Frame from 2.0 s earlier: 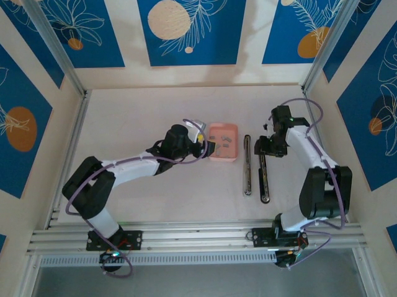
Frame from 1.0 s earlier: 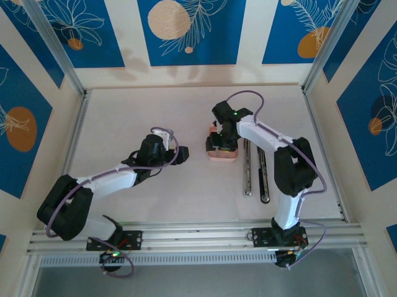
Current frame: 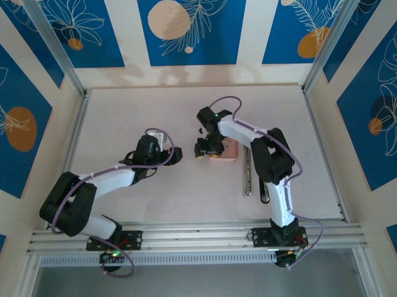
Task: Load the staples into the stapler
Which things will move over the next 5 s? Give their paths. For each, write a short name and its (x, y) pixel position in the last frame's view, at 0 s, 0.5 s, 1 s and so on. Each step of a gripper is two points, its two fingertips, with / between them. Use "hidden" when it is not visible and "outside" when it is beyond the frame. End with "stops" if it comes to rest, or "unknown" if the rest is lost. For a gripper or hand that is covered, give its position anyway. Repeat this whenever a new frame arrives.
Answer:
pink plastic tray: (223, 142) (220, 150) (218, 153) (218, 153) (210, 164) (207, 168) stops
robot's left gripper: (167, 152)/(180, 151) (164, 153)/(177, 153) (159, 158)/(172, 157) (157, 159)/(171, 158) (157, 160)/(170, 159) (155, 163)/(168, 161) (171, 168)/(180, 167) (183, 167)/(191, 166) (186, 168)/(193, 167) stops
robot's right gripper: (199, 157)/(210, 157) (191, 185)/(202, 183) (197, 164)/(210, 163) (194, 170)/(206, 168) (186, 183)/(198, 182) (188, 177)/(199, 175) (205, 162)/(213, 159) (206, 163)/(214, 158) (208, 164)/(215, 159) stops

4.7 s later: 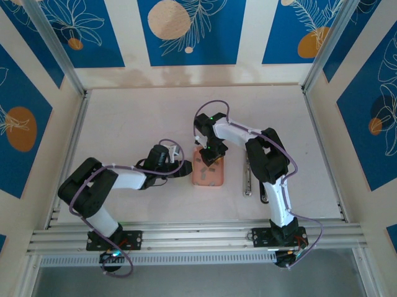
robot's left gripper: (186, 168)/(193, 167) (185, 168)/(194, 166) (186, 167)/(194, 166) (188, 169)/(194, 168) (188, 169)/(194, 168) (188, 169)/(193, 168) (188, 169)/(193, 168) (186, 165)/(193, 165) (183, 157)/(192, 157) (183, 154)/(193, 156) (186, 156)/(196, 159)
robot's right gripper: (211, 164)/(216, 160) (207, 162)/(215, 157) (209, 160)/(217, 154) (212, 163)/(219, 157) (214, 163)/(220, 158) (215, 165)/(219, 162) (214, 164)/(216, 162) (211, 154)/(213, 152) (219, 156)/(222, 155) (236, 172)/(239, 172) (250, 178)/(253, 178)

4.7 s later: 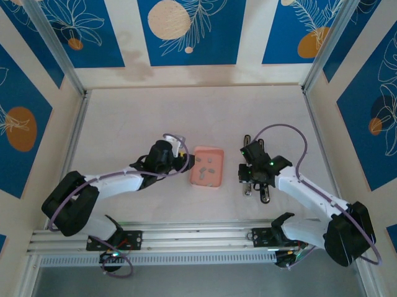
robot's left gripper: (184, 154)/(194, 157) (187, 156)/(197, 159) (188, 158)/(198, 161) (188, 159)/(198, 162) stops
robot's right gripper: (243, 175)/(246, 175) (251, 180)/(254, 180) (250, 180)/(253, 181) (249, 183)/(251, 183) (248, 183)/(251, 183) (249, 184)/(252, 184) (251, 182)/(253, 183) (251, 183)/(253, 184) (250, 183)/(253, 183) stops

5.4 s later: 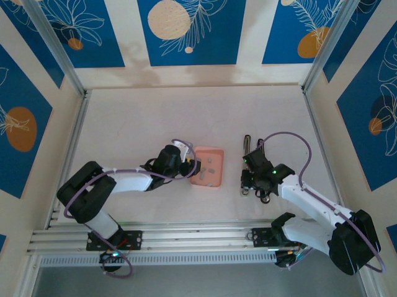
silver stapler magazine: (246, 165) (246, 165) (246, 165) (246, 165) (246, 165) (246, 165) (246, 165) (246, 165) (245, 165) (239, 165) (238, 166)
robot's left gripper: (190, 160)/(200, 164) (191, 160)/(200, 164) (191, 161)/(200, 164) (191, 161)/(200, 164) (191, 161)/(200, 164) (191, 161)/(201, 164) (191, 158)/(201, 162) (191, 155)/(202, 159) (194, 152)/(204, 155) (193, 152)/(203, 156) (188, 157)/(199, 159)
robot's right gripper: (246, 181)/(248, 181) (246, 181)/(248, 182) (246, 182)/(248, 182) (246, 182)/(249, 183) (247, 184)/(249, 184) (246, 184)/(249, 184) (244, 178)/(251, 179) (244, 175)/(255, 178) (241, 174)/(248, 175) (239, 176)/(243, 176) (231, 171)/(240, 170)

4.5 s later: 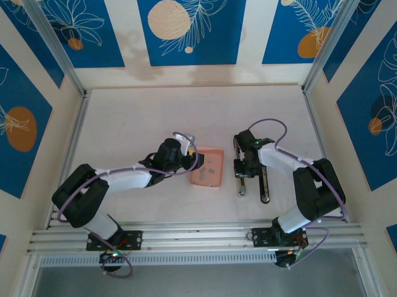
robot's left gripper: (193, 152)/(203, 156) (188, 157)/(199, 159) (180, 168)/(191, 168) (184, 171)/(194, 170) (182, 171)/(191, 170) (181, 170)/(190, 169) (181, 162)/(190, 163) (181, 163)/(190, 163) (178, 167)/(187, 165) (165, 163)/(173, 160) (163, 164)/(172, 161)
robot's right gripper: (239, 176)/(243, 176) (232, 171)/(241, 170) (212, 167)/(218, 160) (206, 172)/(209, 164) (208, 173)/(210, 166) (209, 169)/(209, 168) (207, 156)/(208, 156) (207, 159)/(212, 157) (203, 162)/(207, 155) (202, 170)/(199, 163) (203, 171)/(200, 165)

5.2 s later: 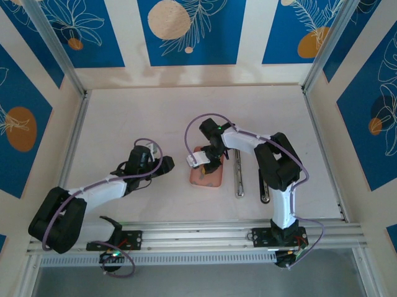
staple strip: (203, 170) (203, 170) (201, 168) (201, 161) hidden hidden hidden hidden hidden (218, 209) (218, 210)
robot's left gripper: (164, 165)/(172, 162) (165, 165)/(173, 161) (166, 163)/(175, 160) (168, 162)/(177, 159) (176, 164)/(185, 164) (174, 172)/(183, 171) (175, 172)/(184, 172) (176, 172)/(185, 172) (176, 171)/(184, 172) (173, 172)/(182, 173) (172, 174)/(181, 175)
robot's right gripper: (204, 172)/(201, 166) (205, 172)/(202, 167) (203, 170)/(202, 167) (203, 164)/(203, 161) (207, 189)/(208, 187) (214, 201)/(216, 200) (217, 207)/(220, 206) (217, 206)/(221, 205) (219, 206)/(226, 205) (218, 205)/(225, 204) (215, 206)/(220, 205)

